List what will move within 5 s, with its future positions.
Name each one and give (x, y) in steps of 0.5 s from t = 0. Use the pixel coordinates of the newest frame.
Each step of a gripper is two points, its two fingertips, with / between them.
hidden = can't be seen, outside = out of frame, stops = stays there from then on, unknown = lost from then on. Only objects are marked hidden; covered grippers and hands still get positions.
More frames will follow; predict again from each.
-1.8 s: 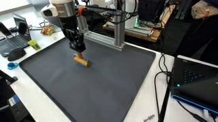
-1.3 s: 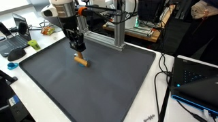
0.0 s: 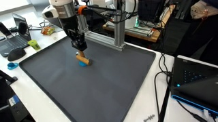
wooden dough roller: (82, 55) (82, 55) (83, 55) (83, 55) (82, 55) (81, 56) (80, 57) (79, 57) (77, 60) (75, 61) (74, 62)
gripper: (76, 44)/(81, 47) (77, 44)/(82, 47) (77, 44)/(82, 47) (77, 44)/(82, 47) (76, 45)/(81, 48) (75, 46)/(80, 48) (73, 46)/(78, 49) (73, 47)/(78, 50) (71, 48)/(76, 51) (69, 50)/(74, 53) (68, 50)/(73, 53)

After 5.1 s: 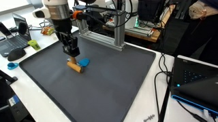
wooden dough roller: (74, 62) (78, 56) (82, 55) (81, 56) (83, 55) (84, 55) (85, 54) (92, 48) (88, 43) (93, 32) (98, 21)
gripper: (68, 50)/(73, 53) (71, 43)/(76, 45) (76, 43)/(81, 46) (75, 46)/(81, 48) (78, 44)/(83, 47) (78, 44)/(84, 46) (79, 43)/(84, 46) (85, 40)/(90, 43) (81, 33)/(86, 35) (83, 15)/(88, 17) (92, 6)/(98, 7)

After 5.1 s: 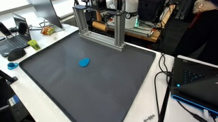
wooden dough roller: (99, 20) (103, 19) (106, 20) (108, 20) stops
gripper: (94, 5)/(99, 7) (99, 4)/(104, 6) (101, 7)/(107, 8) (104, 7)/(109, 9) (105, 6)/(110, 7) (104, 6)/(110, 7) (104, 7)/(110, 8) stops

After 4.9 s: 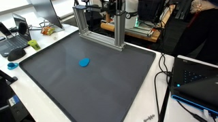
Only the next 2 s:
gripper: (103, 8)/(110, 9) (102, 7)/(113, 9) (100, 5)/(110, 8) (94, 0)/(105, 3) (87, 6)/(98, 10)

